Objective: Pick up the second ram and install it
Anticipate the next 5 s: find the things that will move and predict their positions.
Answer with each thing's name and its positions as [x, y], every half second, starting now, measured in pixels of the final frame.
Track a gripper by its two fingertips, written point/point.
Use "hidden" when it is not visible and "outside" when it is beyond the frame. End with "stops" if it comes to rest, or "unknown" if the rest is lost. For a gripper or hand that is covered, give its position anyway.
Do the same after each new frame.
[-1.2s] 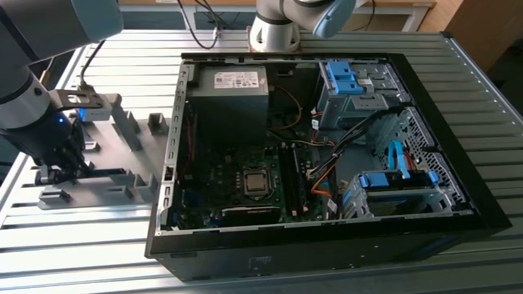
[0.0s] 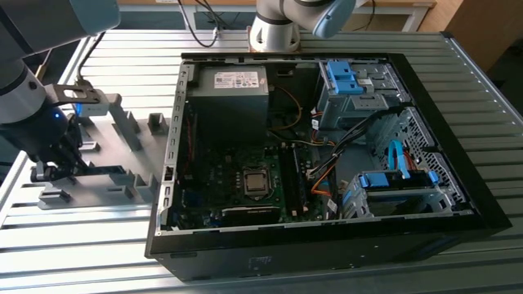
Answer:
green RAM stick: [85, 171] [84, 170] [84, 169] [82, 168] [81, 166] [80, 165] [78, 163] [77, 162] stops
gripper: [84, 178]/[84, 180] [83, 177]/[83, 179] [83, 176]/[82, 178] [82, 175]/[81, 177] [80, 173]/[80, 175] [79, 172]/[78, 174] [77, 170]/[77, 172] stops

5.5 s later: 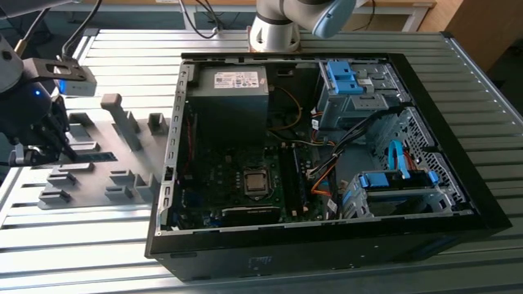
green RAM stick: [74, 158] [73, 157] [72, 155] [71, 154] [70, 154] [70, 153] [69, 152] [68, 151] stops
gripper: [74, 166]/[73, 168] [72, 164]/[71, 166] [71, 162]/[70, 165] [69, 161]/[69, 163] [69, 161]/[69, 163] [69, 160]/[68, 162] [68, 159]/[67, 161] [67, 158]/[66, 160] stops

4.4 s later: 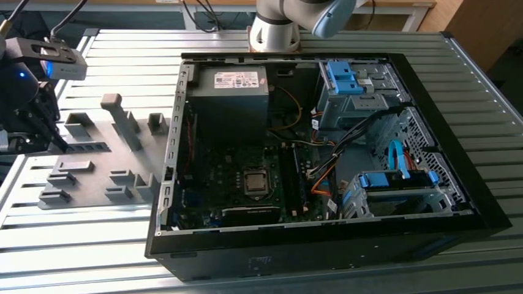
green RAM stick: [67, 149] [67, 149] [66, 148] [66, 147] [65, 147] [64, 146] [63, 145] [62, 144] [61, 143] stops
gripper: [66, 157]/[65, 159] [65, 156]/[64, 158] [64, 155]/[64, 157] [64, 155]/[63, 157] [63, 154]/[63, 156] [63, 154]/[62, 156] [62, 153]/[62, 155] [61, 152]/[60, 154] [60, 151]/[59, 153] stops

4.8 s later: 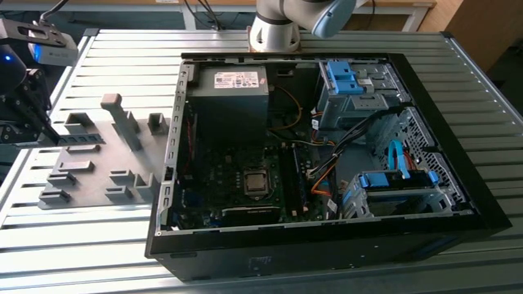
green RAM stick: [60, 141] [58, 140] [57, 138] [56, 137] [55, 136] [54, 135] stops
gripper: [59, 149]/[58, 151] [58, 148]/[57, 150] [56, 146]/[55, 148] [55, 145]/[54, 147] [54, 143]/[53, 146] [53, 143]/[52, 145] [53, 143]/[52, 145] stops

